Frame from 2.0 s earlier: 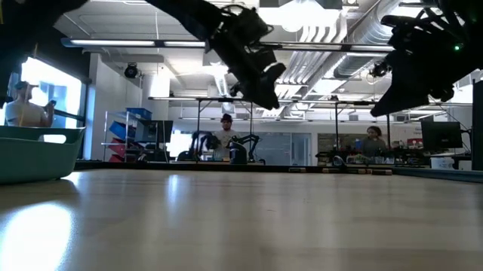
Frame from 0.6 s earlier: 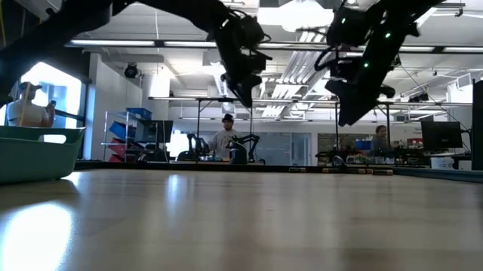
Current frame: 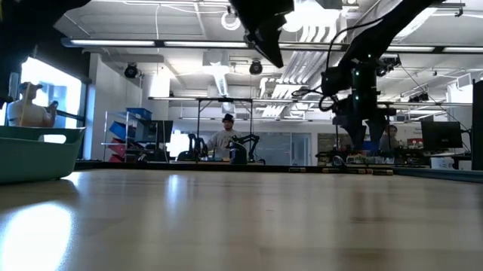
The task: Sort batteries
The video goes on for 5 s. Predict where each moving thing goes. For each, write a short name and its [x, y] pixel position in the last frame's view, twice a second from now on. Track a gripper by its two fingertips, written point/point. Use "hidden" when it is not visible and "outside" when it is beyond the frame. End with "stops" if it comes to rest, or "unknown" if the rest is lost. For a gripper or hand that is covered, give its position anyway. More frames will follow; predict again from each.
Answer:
blue plastic bin: hidden hidden hidden hidden hidden hidden [481, 157] [449, 157] [427, 157] [421, 157] [421, 157]
robot's left gripper: [276, 67]/[277, 67] [256, 46]/[257, 46] [197, 24]/[197, 24] [182, 45]/[182, 45] stops
robot's right gripper: [360, 151]/[375, 147] [366, 163]/[384, 159] [374, 151]/[384, 147] [473, 118]/[473, 121] outside outside outside [409, 144]/[409, 144] [356, 143]/[363, 146] [341, 91]/[353, 95] [362, 150]/[377, 149]

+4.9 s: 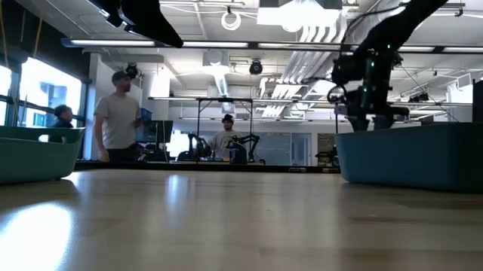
black and copper battery: hidden hidden hidden hidden hidden hidden hidden [365, 98] [426, 123] hidden hidden
robot's right gripper: [359, 144]/[373, 144] [355, 160]/[369, 159] [367, 175]/[377, 171] [373, 179]/[381, 176] [380, 176]/[385, 174] [380, 176]/[380, 176] [353, 147]/[353, 147] [355, 83]/[355, 84] [422, 139]/[422, 140] [431, 173]/[432, 173] [410, 126]/[412, 132]

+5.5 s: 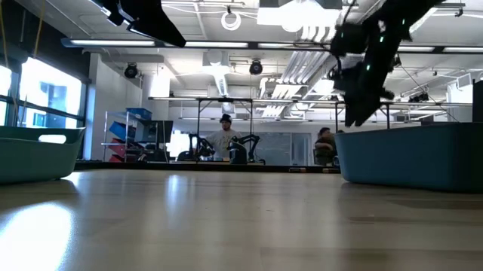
robot's left gripper: [184, 43]/[184, 44] [184, 44]/[184, 44] [184, 44]/[184, 44] [185, 42]/[185, 42] [185, 43]/[185, 43] [185, 42]/[185, 42] [192, 36]/[192, 36] [193, 37]/[193, 37] [194, 40]/[195, 40] [199, 54]/[200, 54] [209, 53]/[209, 53]
robot's right gripper: [348, 126]/[357, 125] [350, 164]/[362, 162] [352, 174]/[363, 173] [360, 174]/[361, 174] [364, 116]/[365, 116] [442, 134]/[442, 134] [448, 170]/[449, 171] [386, 101]/[392, 102] [353, 140]/[366, 137] [354, 167]/[368, 165] [350, 173]/[363, 171]

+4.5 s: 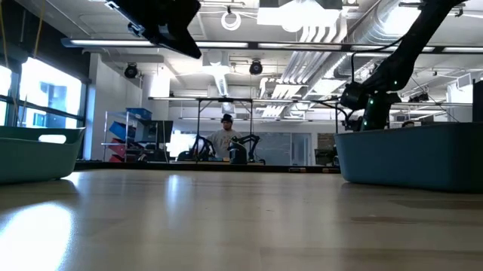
robot's left gripper: [199, 54]/[200, 54] [209, 53]/[209, 53] [210, 57]/[210, 57] [211, 60]/[211, 60] [216, 65]/[216, 65] stops
robot's right gripper: [354, 167]/[368, 165] [350, 173]/[363, 171] [355, 174]/[368, 172] [353, 166]/[365, 164] [364, 172]/[364, 172] [353, 164]/[354, 164] [372, 168]/[378, 168] [378, 182]/[382, 180] [372, 156]/[377, 154] [438, 157]/[432, 155] [467, 181]/[452, 177]

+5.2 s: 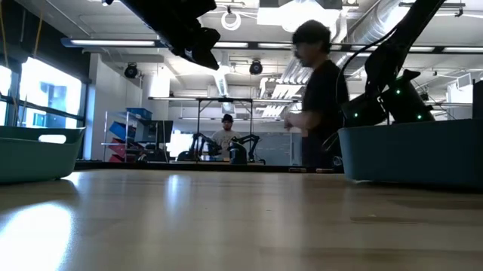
black and copper battery: hidden hidden [397, 121] [433, 114] hidden hidden hidden hidden hidden hidden hidden
robot's left gripper: [217, 67]/[218, 67] [218, 67]/[218, 67] [218, 67]/[218, 67] [218, 67]/[218, 67] [221, 62]/[221, 62] [220, 64]/[220, 64] [207, 82]/[207, 82] stops
robot's right gripper: [461, 184]/[447, 180] [431, 176]/[430, 175] [401, 123]/[401, 123] [441, 120]/[440, 121] [436, 158]/[435, 160] [408, 102]/[405, 107] [322, 130]/[327, 130] [313, 160]/[322, 158] [330, 167]/[330, 167] [328, 166]/[328, 166] [339, 169]/[339, 168]

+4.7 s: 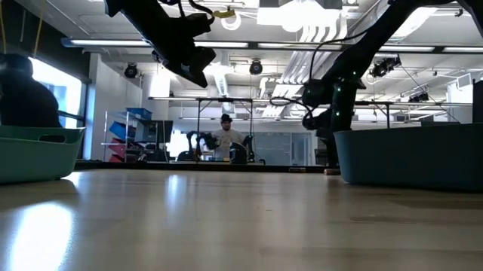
black and copper battery: [334, 172] [334, 172] [334, 172] [344, 135] [410, 120] hidden hidden hidden hidden hidden hidden
robot's right gripper: [331, 166]/[332, 166] [346, 175]/[344, 174] [346, 177]/[346, 177] [350, 142]/[350, 142] [400, 106]/[400, 106] outside [457, 126]/[457, 133] [312, 83]/[316, 87] [294, 153]/[295, 153] [296, 168]/[296, 168] [294, 158]/[294, 158]

